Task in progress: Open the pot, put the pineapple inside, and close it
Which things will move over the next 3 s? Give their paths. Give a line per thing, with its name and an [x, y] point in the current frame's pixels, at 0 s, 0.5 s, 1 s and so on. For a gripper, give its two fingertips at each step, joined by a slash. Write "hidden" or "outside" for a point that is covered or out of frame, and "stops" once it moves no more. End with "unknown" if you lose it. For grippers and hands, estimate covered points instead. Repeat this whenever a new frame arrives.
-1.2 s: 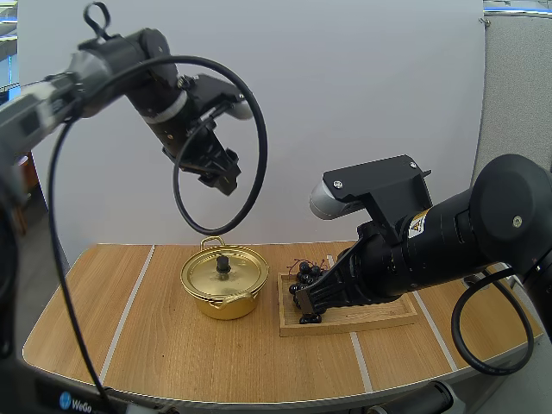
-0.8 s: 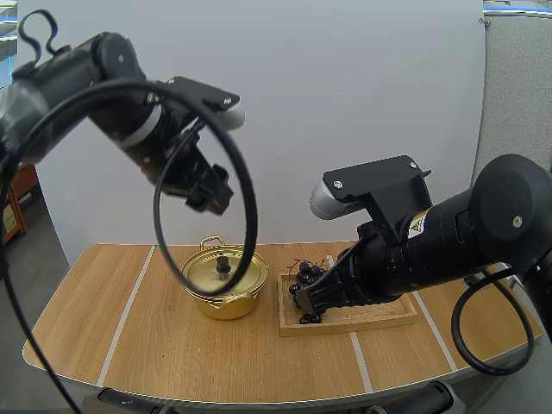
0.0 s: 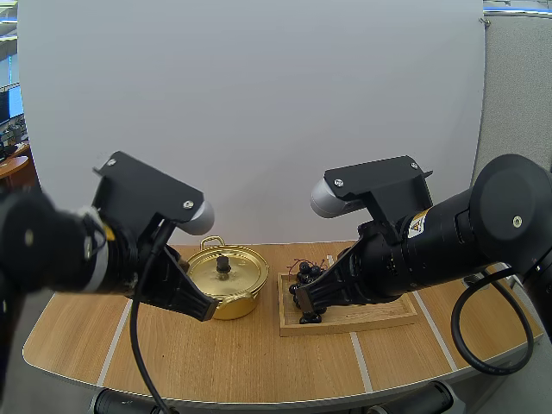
left gripper: [210, 311]/[183, 267] [210, 260]/[170, 234] [191, 241]/[141, 204] [188, 262]/[136, 227] [195, 286]/[143, 237] [201, 309]/[147, 262] [207, 331]/[149, 292]
right gripper: [304, 300]/[340, 260] [317, 288]/[347, 261] [342, 263]/[379, 220] [334, 269]/[372, 227] [330, 311]/[369, 268] [327, 332]/[368, 289] [323, 346]/[368, 304]

